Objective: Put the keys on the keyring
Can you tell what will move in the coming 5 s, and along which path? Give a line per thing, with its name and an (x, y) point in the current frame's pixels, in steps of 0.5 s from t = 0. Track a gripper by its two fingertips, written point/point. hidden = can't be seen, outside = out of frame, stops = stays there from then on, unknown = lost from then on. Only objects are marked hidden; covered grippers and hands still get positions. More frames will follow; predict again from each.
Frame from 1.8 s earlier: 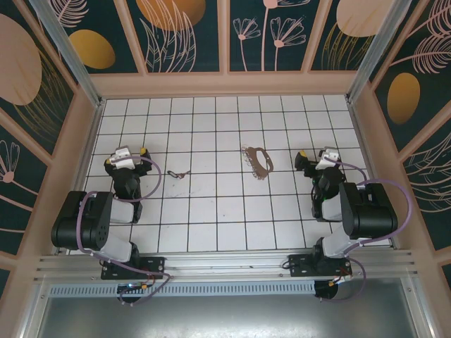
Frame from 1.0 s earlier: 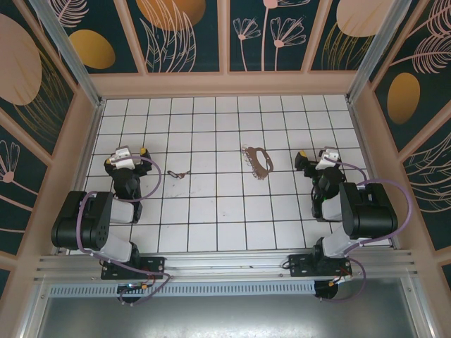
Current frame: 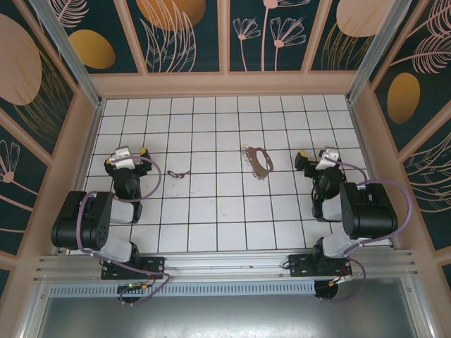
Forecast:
robot's left gripper: (115, 156)/(140, 149) (115, 156)/(140, 149) (115, 156)/(140, 149) (115, 156)/(140, 149) (116, 149)/(141, 143) (116, 143)/(142, 137) (149, 134)/(170, 132) (169, 147)/(188, 146) (173, 161)/(191, 158) (172, 163)/(188, 162) (167, 166)/(180, 165)
robot's right gripper: (304, 151)/(327, 154) (304, 151)/(327, 154) (304, 151)/(327, 154) (304, 151)/(327, 154) (304, 148)/(328, 151) (299, 144)/(324, 146) (287, 141)/(311, 144) (260, 164)/(283, 162) (254, 171)/(276, 168) (257, 171)/(278, 169) (254, 168)/(274, 166)

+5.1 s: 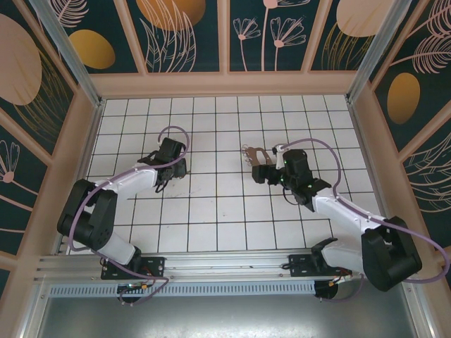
metal key holder plate with rings: (258, 162) (258, 162) (258, 162) (258, 162) (257, 161) (257, 161) (257, 161) (248, 170) (237, 181) (237, 184) (241, 185)
robot's left gripper: (167, 167)/(180, 166) (170, 169)/(182, 168) (176, 164)/(188, 162) (180, 162)/(192, 162) (181, 164)/(193, 163) (182, 165)/(194, 164) (192, 166)/(207, 167) (191, 166)/(206, 168) (191, 169)/(205, 170) (203, 178)/(213, 180) (226, 197)/(233, 199)
robot's right gripper: (255, 169)/(275, 166) (258, 170)/(276, 168) (261, 174)/(269, 173) (260, 176)/(264, 175) (260, 176)/(260, 176) (248, 186)/(249, 186) (252, 162)/(262, 160) (250, 169)/(252, 168) (241, 184)/(242, 184) (243, 187)/(250, 185) (256, 186)/(269, 185)

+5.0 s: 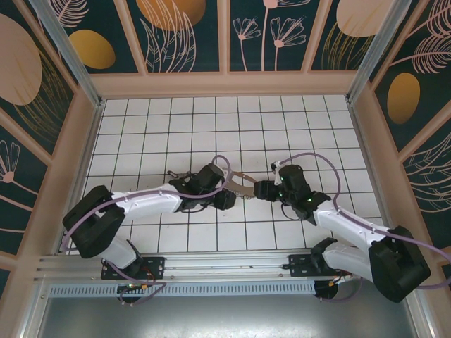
metal key holder plate with rings: (241, 185) (243, 186) (243, 186) (244, 186) (244, 188) (245, 189) (245, 191) (241, 191) (239, 209) (238, 217) (238, 217)
robot's left gripper: (226, 197)/(233, 199) (237, 194)/(243, 195) (236, 191)/(241, 192) (238, 190)/(244, 191) (238, 192)/(242, 194) (241, 193)/(241, 194) (240, 190)/(241, 191) (237, 184)/(237, 184) (234, 184)/(234, 184) (220, 209)/(227, 213) (231, 220)/(239, 231)
robot's right gripper: (256, 186)/(268, 186) (259, 181)/(276, 181) (264, 180)/(281, 181) (265, 179)/(282, 180) (266, 178)/(283, 178) (268, 176)/(285, 177) (270, 176)/(286, 177) (264, 181)/(279, 179) (261, 179)/(274, 177) (260, 180)/(275, 179) (261, 182)/(277, 181)

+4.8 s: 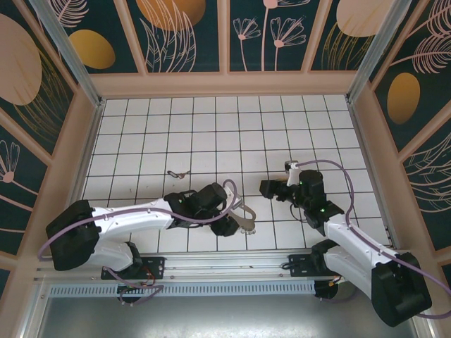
robot's left gripper: (228, 218)/(236, 226) (234, 224)/(240, 233) (238, 224)/(243, 233) (238, 224)/(241, 231) (241, 227)/(242, 228) (242, 217)/(242, 217) (237, 204)/(238, 205) (235, 197)/(235, 198) (235, 203)/(236, 204) (234, 208)/(234, 209) (231, 213)/(231, 214)
robot's right gripper: (261, 182)/(276, 181) (261, 182)/(277, 182) (261, 182)/(277, 181) (261, 182)/(277, 181) (262, 180)/(279, 180) (264, 180)/(279, 178) (245, 195)/(252, 188) (233, 208)/(238, 195) (240, 199)/(245, 186) (233, 206)/(238, 190) (231, 211)/(237, 191)

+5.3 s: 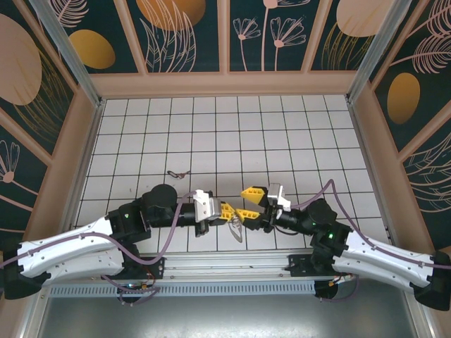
metal key holder plate with rings: (234, 223) (237, 216) (240, 198) (235, 207) (234, 215) (233, 216) (231, 215) (230, 219) (229, 220) (235, 199) (235, 204)
robot's left gripper: (234, 211)/(235, 212) (236, 207)/(236, 208) (239, 207)/(240, 208) (235, 202)/(235, 203) (235, 205)/(235, 206) (235, 208)/(235, 208) (233, 208)/(233, 209) (232, 212)/(232, 212) (231, 213)/(232, 214) (234, 206)/(234, 207) (232, 196)/(233, 196)
robot's right gripper: (236, 211)/(240, 195) (236, 210)/(243, 191) (241, 213)/(244, 201) (240, 215)/(243, 201) (250, 212)/(252, 200) (234, 201)/(238, 193) (234, 209)/(237, 201) (233, 214)/(235, 205) (232, 217)/(233, 209) (237, 213)/(241, 200) (237, 212)/(244, 194)

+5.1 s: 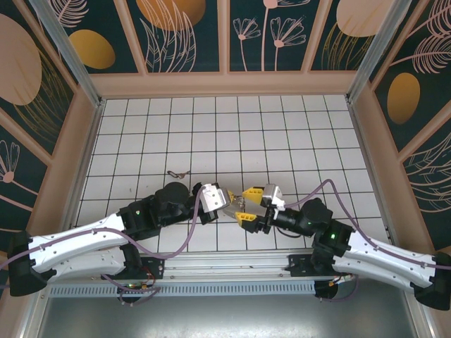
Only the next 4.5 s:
robot's left gripper: (232, 195)/(232, 196) (230, 194)/(231, 195) (233, 194)/(233, 195) (234, 198)/(234, 198) (233, 197)/(234, 199) (233, 199)/(233, 200) (232, 200)/(232, 202) (233, 203)/(233, 205) (233, 202)/(235, 207) (231, 202)/(234, 211)
robot's right gripper: (236, 213)/(242, 195) (235, 205)/(238, 199) (240, 202)/(240, 201) (241, 206)/(241, 206) stops

